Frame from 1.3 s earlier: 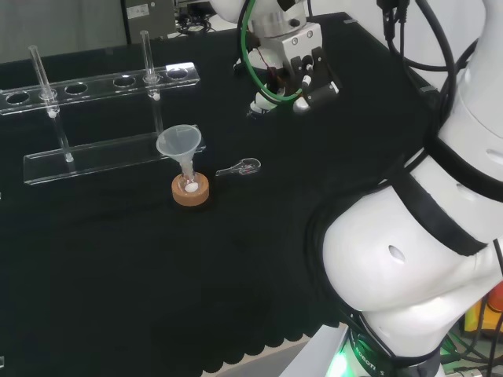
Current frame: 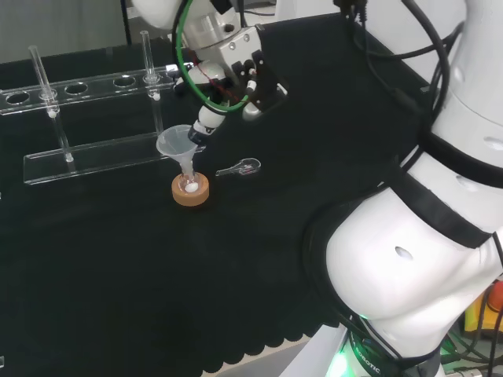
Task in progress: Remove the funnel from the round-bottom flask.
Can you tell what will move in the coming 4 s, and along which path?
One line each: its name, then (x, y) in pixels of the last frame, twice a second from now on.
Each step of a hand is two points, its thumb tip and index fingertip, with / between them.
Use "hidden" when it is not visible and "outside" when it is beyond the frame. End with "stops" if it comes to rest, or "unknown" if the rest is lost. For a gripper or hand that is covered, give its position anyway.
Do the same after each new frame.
translucent plastic funnel: (180, 146) (180, 146) (180, 146) (180, 146) (180, 146) (180, 146) (178, 148) (178, 141) (178, 126)
robot hand: (194, 141)/(178, 92) (186, 148)/(170, 100) (184, 155)/(166, 108) (180, 167)/(161, 125) (181, 169)/(163, 128) (182, 171)/(165, 132) (182, 173)/(174, 141) (181, 163)/(175, 136) (183, 149)/(177, 120)

